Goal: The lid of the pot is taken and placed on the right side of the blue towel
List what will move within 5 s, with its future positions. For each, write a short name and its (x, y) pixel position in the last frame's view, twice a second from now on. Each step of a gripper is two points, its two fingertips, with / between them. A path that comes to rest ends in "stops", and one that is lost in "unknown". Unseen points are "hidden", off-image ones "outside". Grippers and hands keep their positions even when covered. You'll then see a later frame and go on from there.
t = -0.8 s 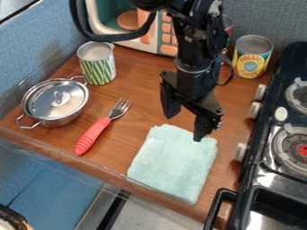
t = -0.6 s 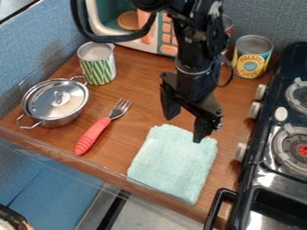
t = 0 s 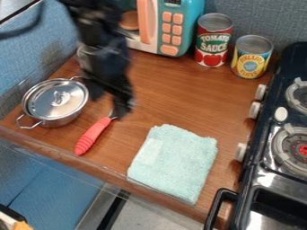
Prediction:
silver pot lid: (55, 99) (55, 99) (55, 99) (55, 99) (66, 92) (80, 83) (115, 85) (172, 107) (184, 133) (182, 146) (180, 159)
black robot gripper: (94, 100)/(119, 119) (55, 80)/(78, 97) (52, 90)/(73, 103) (48, 100)/(68, 110) (61, 94)/(75, 101) (77, 83)/(86, 88) (112, 85)/(118, 88) (167, 106)/(174, 110) (177, 125)/(186, 132) (174, 123)/(189, 134) (170, 121)/(191, 137)

